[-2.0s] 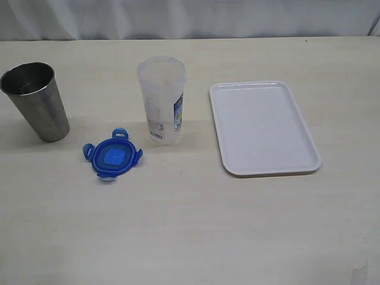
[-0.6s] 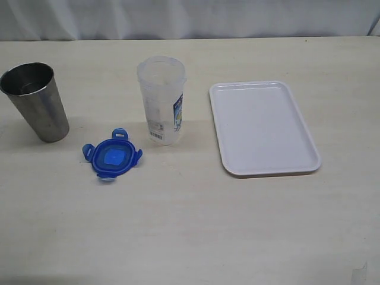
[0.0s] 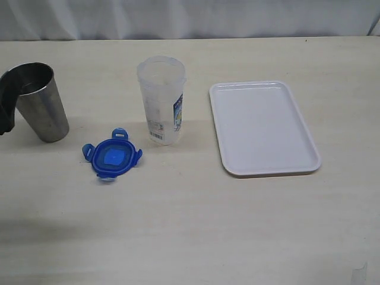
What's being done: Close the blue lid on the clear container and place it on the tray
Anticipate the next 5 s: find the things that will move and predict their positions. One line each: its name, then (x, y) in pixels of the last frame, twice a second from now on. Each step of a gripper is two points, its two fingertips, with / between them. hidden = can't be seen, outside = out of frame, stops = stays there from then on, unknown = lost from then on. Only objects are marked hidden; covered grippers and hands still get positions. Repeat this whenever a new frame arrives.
robot's left gripper: outside/(16, 77) outside/(7, 82) outside/(40, 98) outside/(55, 97) (1, 92)/(56, 99) (3, 97)/(57, 100) (13, 103)/(65, 105) (22, 96)/(71, 98) (21, 90)/(70, 93) (25, 92)/(73, 94) (28, 92)/(68, 94)

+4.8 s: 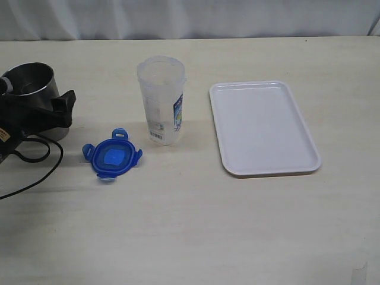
steel cup: (37, 102) (39, 102) (49, 93) (67, 74) (99, 40) (120, 22) (125, 25) (127, 28) stops
robot's left gripper: (25, 92)/(73, 94) (29, 92)/(67, 94) (43, 91)/(78, 94) (57, 50)/(91, 55) outside/(137, 13) outside/(152, 24) outside/(153, 34) outside/(151, 37) outside/(149, 38) outside/(147, 39) outside/(145, 39)

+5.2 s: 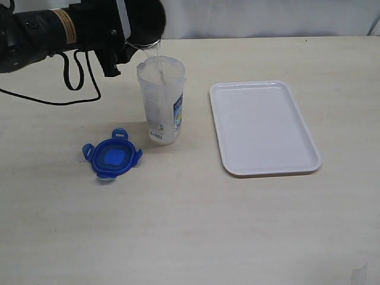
steel cup: (129, 29) (129, 29) (124, 29) (114, 33) (103, 37) (93, 40) (87, 42) (86, 42) (81, 42) stops
robot's left gripper: outside/(145, 39) outside/(144, 38) (125, 2)/(154, 30) (81, 15)/(113, 23) (77, 21)/(108, 26) (83, 32)/(112, 37) (80, 35)/(110, 39) (75, 44)/(109, 49) (69, 49)/(104, 53) (64, 54)/(100, 58) (45, 55)/(86, 59)

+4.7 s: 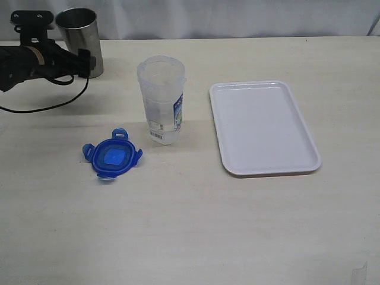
robot's left gripper: (58, 58)/(96, 62) (25, 42)/(71, 46) (1, 65)/(29, 68) (65, 141)/(74, 142) (82, 149)/(100, 154) (85, 148)/(102, 153) (85, 148)/(102, 152) (85, 148)/(103, 152) (87, 144)/(105, 148) (66, 143)/(84, 145) (71, 150)/(89, 153)

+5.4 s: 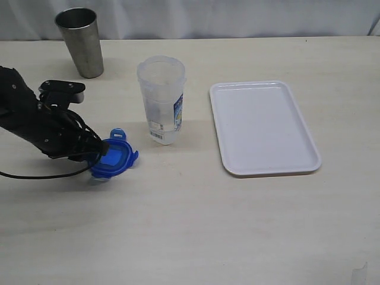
blue lid: (110, 156) (111, 159) (107, 147) (99, 113) (90, 55) (134, 13) (139, 18) (144, 22) (151, 23) (156, 29) (154, 30)
robot's left gripper: (81, 152)/(98, 156) (88, 154)/(91, 155) (88, 148)/(89, 149) (79, 98)/(80, 98) (72, 45)/(73, 46) outside outside outside/(131, 1) (140, 5)/(141, 7) (144, 11)/(144, 13) (140, 15)/(140, 17)

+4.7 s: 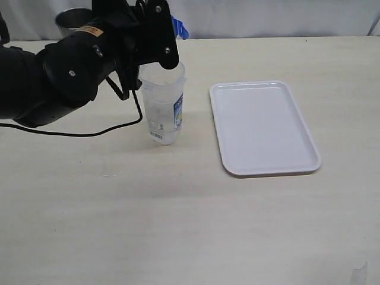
blue lid: (156, 30) (153, 31) (150, 30) (153, 25) (156, 31) (156, 33) (155, 32) (159, 30) (166, 28) (163, 26) (157, 25)
robot's left gripper: (144, 12)/(144, 14) (137, 15)/(137, 17) (133, 10)/(133, 11) (137, 8)/(138, 9) (143, 18)/(143, 20) (142, 19)/(143, 20) (141, 19)/(142, 21) (144, 12)/(144, 14) (151, 10)/(151, 12) (147, 7)/(148, 8) (141, 14)/(141, 16)

